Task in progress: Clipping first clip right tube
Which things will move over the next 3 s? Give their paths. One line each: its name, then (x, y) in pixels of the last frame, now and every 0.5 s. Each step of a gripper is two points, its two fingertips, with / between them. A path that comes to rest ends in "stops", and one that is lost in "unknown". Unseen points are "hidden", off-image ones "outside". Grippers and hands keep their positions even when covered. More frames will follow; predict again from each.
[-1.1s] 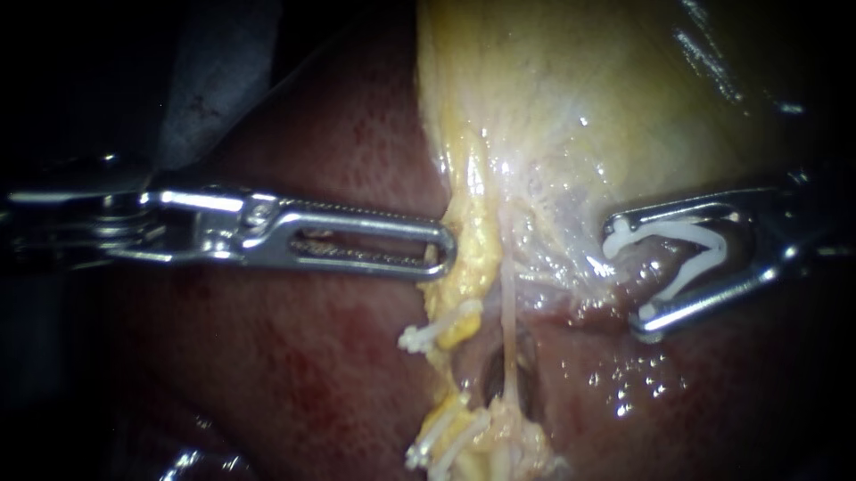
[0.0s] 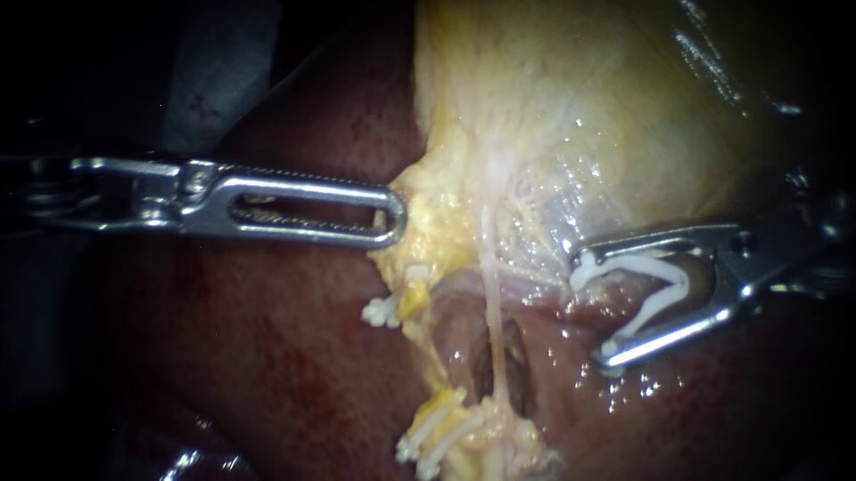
white surgical clip: (638, 295) (574, 362) (555, 370) (536, 365) (518, 367) (515, 367) (516, 359)
right gripper: (574, 258)/(599, 362) (516, 323)/(535, 425) (504, 336)/(519, 428) (487, 331)/(500, 420) (469, 341)/(481, 420) (466, 358)/(473, 406) (464, 365)/(468, 385)

